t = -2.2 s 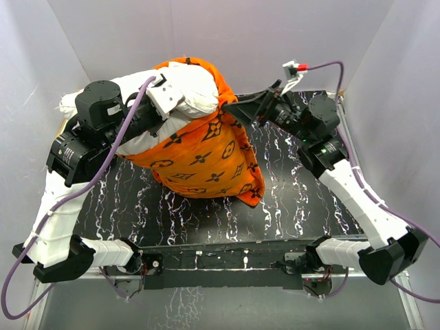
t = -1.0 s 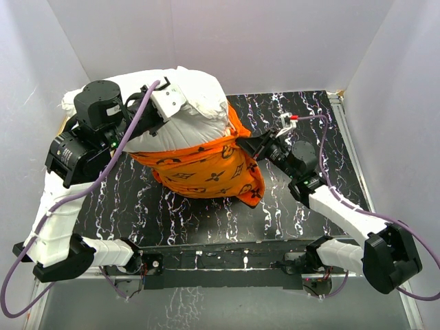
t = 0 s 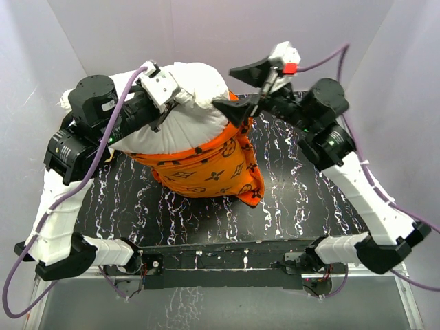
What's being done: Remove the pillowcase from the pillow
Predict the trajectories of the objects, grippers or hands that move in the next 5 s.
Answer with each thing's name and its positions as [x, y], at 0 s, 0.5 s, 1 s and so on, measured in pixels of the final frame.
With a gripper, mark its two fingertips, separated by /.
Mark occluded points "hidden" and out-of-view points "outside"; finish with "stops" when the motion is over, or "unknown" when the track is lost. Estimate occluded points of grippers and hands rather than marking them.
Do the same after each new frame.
white pillow: [175, 126] [177, 126] [189, 122] [203, 118] [210, 118] [219, 116] [230, 125] [233, 127] [235, 131] [235, 133] [234, 135]
orange patterned pillowcase: [202, 158] [202, 159] [205, 160] [210, 162] [211, 160] [213, 159] [216, 155] [215, 156] [210, 156] stops
robot's left gripper: [180, 96]/[182, 99] [171, 83]/[189, 105] [153, 67]/[184, 90] [114, 58]/[155, 74] [152, 71]/[181, 82] [177, 74]/[178, 74] [208, 85]/[209, 86] [203, 86]/[208, 91] [141, 80]/[161, 84] [178, 95]/[190, 96] [188, 105]/[190, 106]
robot's right gripper: [210, 100]/[228, 71] [189, 100]/[194, 90] [238, 95]/[240, 93] [258, 103]/[260, 101] [264, 107]/[266, 105] [259, 86]/[287, 65] [209, 74]/[230, 44] [206, 99]/[221, 75] [227, 101]/[230, 97] [228, 110]/[230, 106] [229, 108]/[231, 104]

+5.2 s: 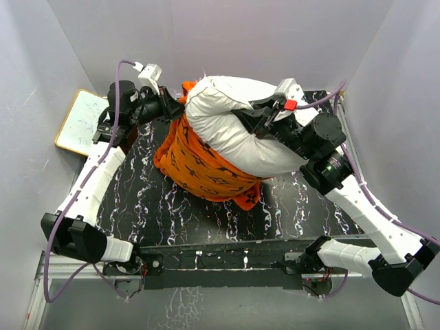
white pillow: [234, 136] [231, 135] [228, 133] [226, 132] [231, 133] [236, 133] [238, 130] [240, 127] [252, 129] stops
orange patterned pillowcase: [208, 159] [203, 144] [197, 128] [192, 115] [192, 115] [192, 116] [194, 118] [197, 120] [214, 130] [218, 131] [218, 131]
robot's left gripper: [185, 108]/[187, 108] [179, 112]/[181, 113] [164, 103]/[184, 117] [207, 159]/[211, 184] [206, 157]/[210, 180] [216, 156]/[217, 159] [213, 159]/[214, 161] [203, 153]/[204, 155] [159, 136]/[165, 143] [153, 142]/[167, 162] [160, 149]/[161, 151]
robot's right gripper: [231, 106]/[234, 102] [262, 85]/[265, 84] [283, 79]/[286, 80] [282, 137]/[285, 137] [279, 137]/[303, 145] [263, 175]/[281, 180] [220, 200]/[241, 196] [258, 171]/[260, 171] [305, 159]/[307, 160] [302, 159]/[304, 160] [301, 156]/[303, 157]

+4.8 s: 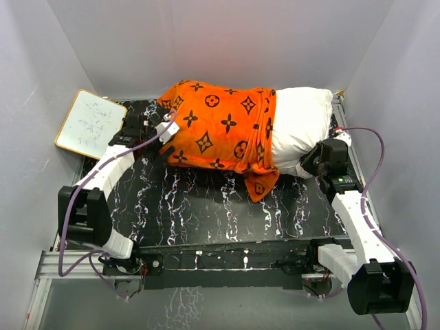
white pillow: [254, 129] [252, 128] [248, 127] [245, 126] [246, 130] [252, 142] [247, 147] [242, 149] [237, 151] [245, 157] [248, 151]
orange patterned pillowcase: [218, 131] [216, 132] [214, 133] [212, 133] [210, 137] [212, 154] [215, 159] [216, 163] [208, 171] [222, 171] [220, 162]
robot's left gripper: [149, 141]/[163, 159] [147, 141]/[148, 142] [116, 139]/[116, 140] [106, 121]/[120, 131] [167, 97]/[181, 109] [190, 151]/[190, 152] [190, 155]/[190, 156] [167, 127]/[182, 146] [142, 155]/[153, 172] [140, 164]/[145, 178] [140, 147]/[148, 161]
robot's right gripper: [301, 158]/[303, 159] [301, 151]/[303, 152] [303, 147]/[305, 149] [308, 142]/[318, 151] [327, 89]/[346, 107] [296, 74]/[318, 85] [258, 96]/[280, 100] [258, 93]/[259, 94] [255, 91]/[257, 91] [288, 104]/[290, 104] [287, 103]/[289, 104]

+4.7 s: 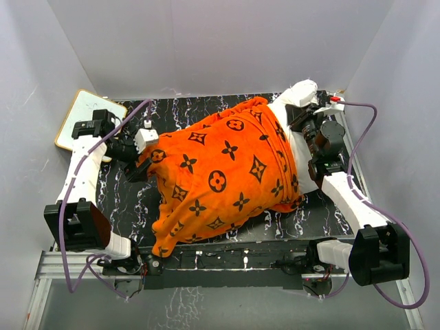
white pillow: [245, 157] [250, 146] [255, 134] [262, 137] [278, 142] [286, 142] [280, 141] [273, 141] [259, 143] [234, 147] [208, 151]
orange patterned pillowcase: [222, 171] [219, 154] [215, 136] [224, 139] [244, 137] [255, 132] [248, 131] [240, 130] [224, 133] [197, 139] [170, 146]
robot's left gripper: [141, 160]/[148, 180] [143, 152]/[144, 152] [120, 102]/[120, 103] [101, 131]/[101, 131] [47, 141]/[49, 142] [158, 150]/[168, 171] [179, 165]/[181, 167] [134, 145]/[135, 146] [106, 133]/[121, 147] [202, 84]/[218, 106] [228, 112]/[241, 132]
robot's right gripper: [288, 104]/[290, 104] [289, 103]/[291, 103] [311, 99]/[313, 99] [319, 115]/[321, 116] [358, 125]/[359, 126] [342, 120]/[343, 121] [328, 117]/[330, 118] [327, 116]/[328, 117] [314, 114]/[316, 115] [254, 124]/[256, 124] [247, 132]/[249, 132]

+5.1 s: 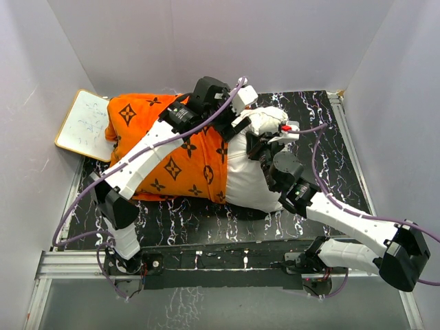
white pillow: [205, 151] [197, 146] [190, 141] [188, 138] [189, 137] [203, 140] [219, 145] [217, 142] [214, 137] [214, 135] [211, 137]
orange patterned pillowcase: [167, 146] [155, 147] [143, 148] [140, 148] [142, 146] [157, 148] [174, 150] [170, 146] [164, 139] [161, 137] [152, 133]
robot's left gripper: [224, 110]/[237, 131] [183, 100]/[196, 116] [145, 94]/[159, 109] [181, 97]/[194, 115] [189, 104]/[201, 119] [203, 110]/[213, 124] [234, 110]/[244, 132] [220, 134]/[229, 163] [223, 150]/[232, 175] [202, 146]/[208, 170] [172, 150]/[177, 172]
robot's right gripper: [248, 132]/[250, 132] [255, 135]/[257, 135] [278, 134]/[279, 135] [254, 138]/[275, 139] [237, 186]/[254, 183] [244, 169]/[245, 168] [266, 177]/[268, 177] [260, 160]/[262, 160] [259, 165]/[260, 166] [267, 162]/[268, 162] [305, 156]/[306, 157]

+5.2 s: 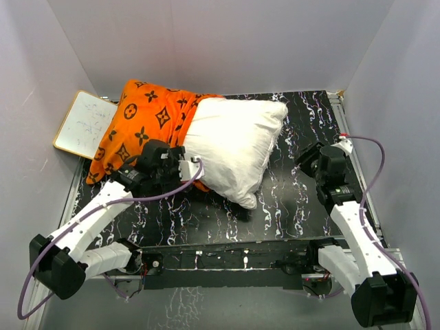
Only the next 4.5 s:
white pillow: [207, 140] [206, 143] [204, 143] [234, 141] [243, 143] [241, 142] [235, 139] [233, 137] stops
orange patterned pillowcase: [148, 132] [151, 135] [150, 132] [185, 152] [193, 157] [188, 158] [181, 159] [182, 158] [185, 157] [189, 156]
robot's left gripper: [175, 158]/[180, 181] [177, 101]/[192, 124] [92, 112]/[112, 120] [156, 146]/[169, 158] [161, 152]/[174, 165] [127, 126]/[147, 139] [127, 136]/[139, 155] [135, 153]/[136, 154] [125, 94]/[126, 94] [161, 160]/[161, 161]
robot's right gripper: [295, 152]/[305, 159] [275, 114]/[290, 127] [252, 108]/[268, 119] [261, 104]/[274, 112] [274, 105]/[275, 106] [275, 97]/[277, 97] [270, 92]/[272, 91] [264, 80]/[265, 79] [280, 83]/[282, 82] [289, 129]/[309, 131]

